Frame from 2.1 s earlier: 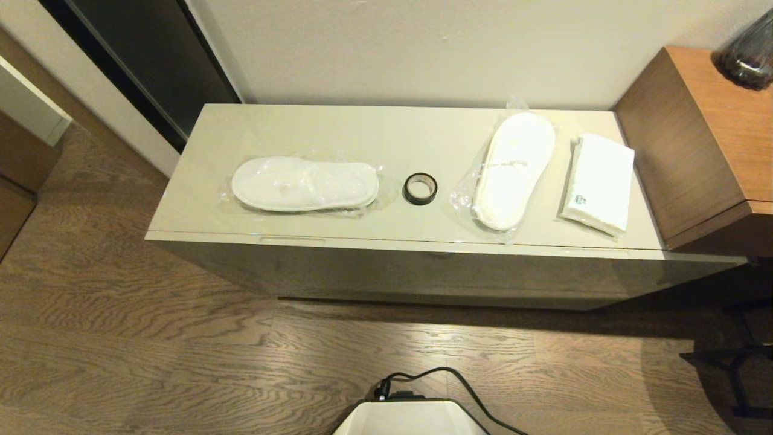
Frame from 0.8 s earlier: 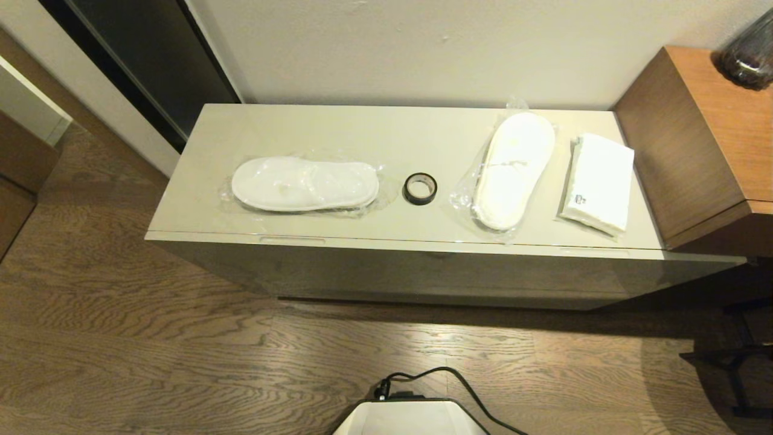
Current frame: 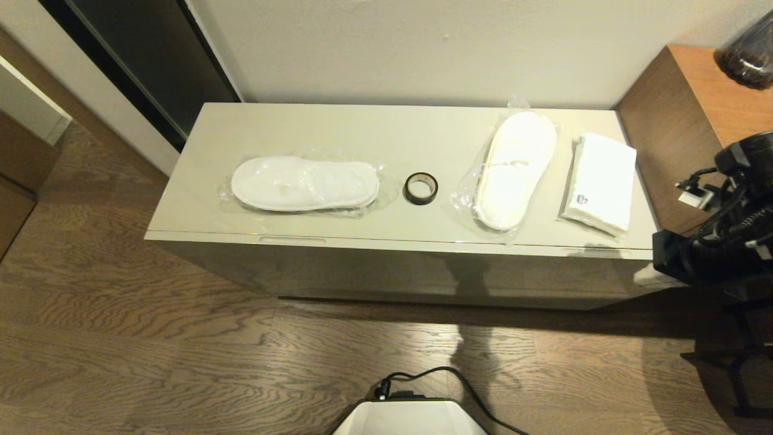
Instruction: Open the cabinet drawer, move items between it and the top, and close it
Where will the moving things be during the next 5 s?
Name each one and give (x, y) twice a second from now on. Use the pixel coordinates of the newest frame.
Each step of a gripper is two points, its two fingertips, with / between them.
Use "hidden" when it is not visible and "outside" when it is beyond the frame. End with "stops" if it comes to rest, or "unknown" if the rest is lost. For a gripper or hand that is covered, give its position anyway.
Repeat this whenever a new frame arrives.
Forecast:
glossy beige cabinet drawer: (440, 261) (440, 261) (440, 261) (440, 261) (440, 263) (439, 271) (436, 299) (432, 330) (431, 338) stops
robot's right gripper: (627, 270)/(629, 271) (597, 252)/(599, 252) (592, 236)/(594, 237) (592, 235)/(593, 235) (591, 248)/(592, 248) (594, 273)/(596, 273) (613, 316)/(615, 317) (686, 339)/(688, 340) (667, 234)/(669, 235) (621, 193)/(624, 193) (580, 187)/(622, 196)

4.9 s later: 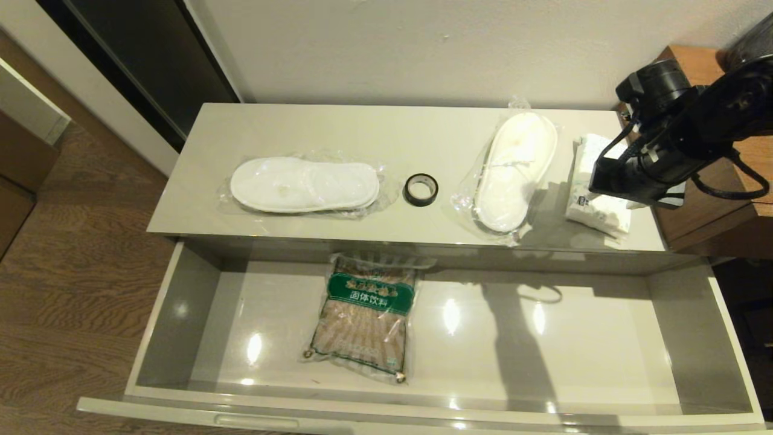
white tissue pack: (599, 184) (599, 184) (603, 184) (606, 184) (627, 190) (649, 246) (641, 331) (627, 369) (606, 355) (586, 341) (573, 335)
robot's right gripper: (586, 188)/(622, 195) (571, 181)/(623, 193) (565, 185)/(623, 198) (574, 197)/(610, 206) (607, 197)/(633, 203) (670, 293)/(705, 295) (673, 410)/(706, 411) (604, 399)/(632, 404) (569, 353)/(594, 359) (560, 334)/(583, 341) (558, 333)/(579, 340)

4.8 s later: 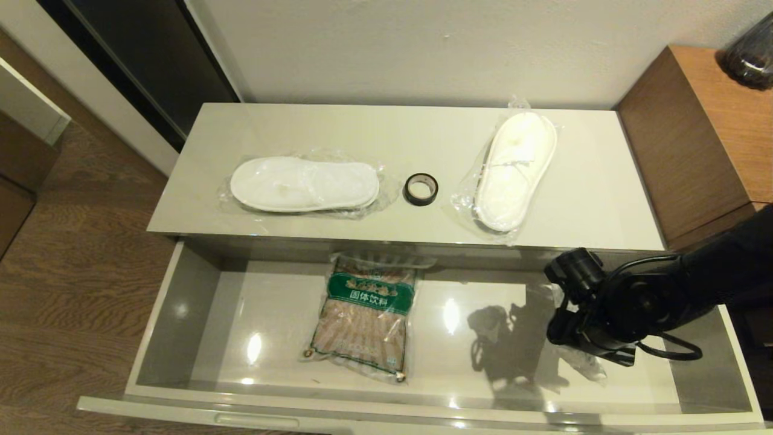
robot's right gripper: (558, 331)/(580, 338) (556, 332)/(590, 343) (559, 327)/(614, 345) (607, 308)/(687, 329) (666, 265)/(684, 270) (592, 180)/(594, 181) (519, 172)/(544, 185) (493, 174)/(537, 194) (479, 179)/(528, 198) (473, 185)/(521, 203) (489, 191)/(516, 201)

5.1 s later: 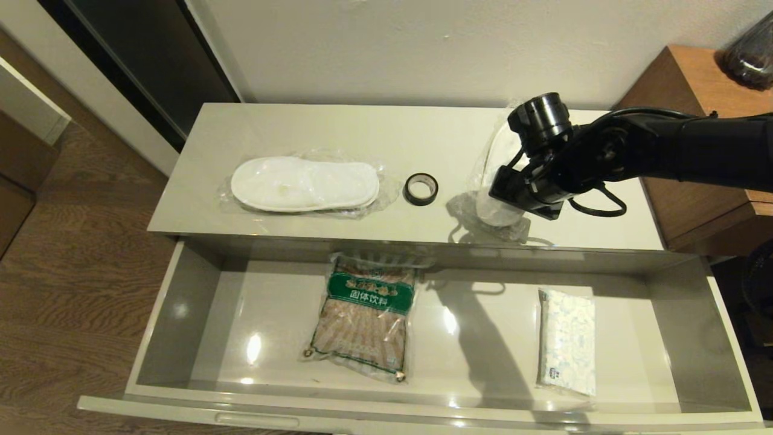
white slippers in plastic wrap: (512, 169) (548, 180) (590, 196) (662, 246) (678, 292) (663, 306) (681, 329) (679, 337) (642, 324) (592, 313) (562, 311)
robot's right gripper: (491, 192)/(516, 201) (519, 190)/(530, 194) (576, 210)/(586, 213) (675, 284)/(689, 286) (667, 309)/(681, 317) (647, 324)/(660, 331) (676, 352)/(689, 359) (684, 368)/(698, 376) (628, 335)/(639, 341) (585, 322)/(595, 326) (556, 318)/(564, 322)

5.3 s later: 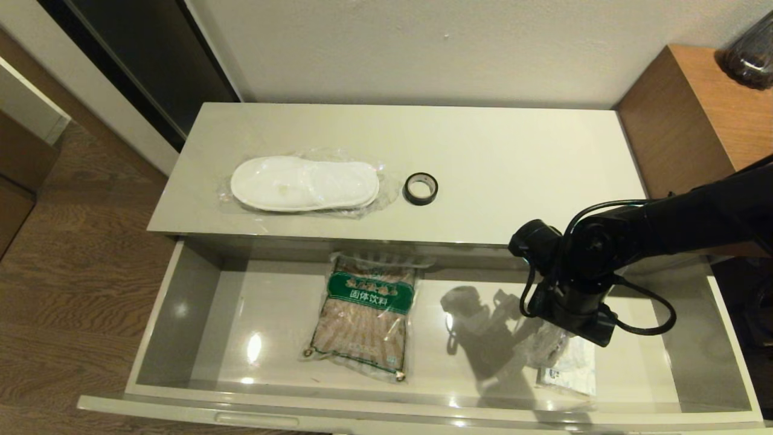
white slippers in plastic wrap: (554, 312) (549, 323) (544, 333) stops
robot's right gripper: (552, 321)/(560, 324) (553, 318)/(566, 323) (538, 307)/(583, 326) (586, 292)/(654, 316) outside outside outside outside outside outside outside

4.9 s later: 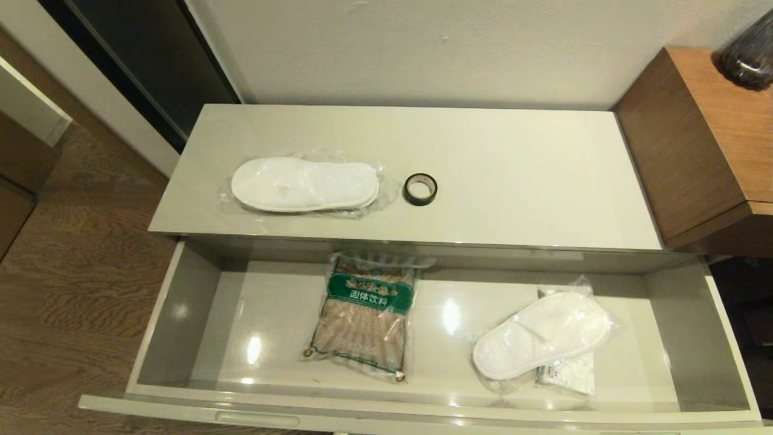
robot's left gripper: outside outside outside outside outside (19, 374)/(24, 374) (107, 252)/(111, 253) (177, 210)/(180, 208) (187, 200)/(194, 181) (202, 215)/(212, 171) (218, 215)/(231, 169)

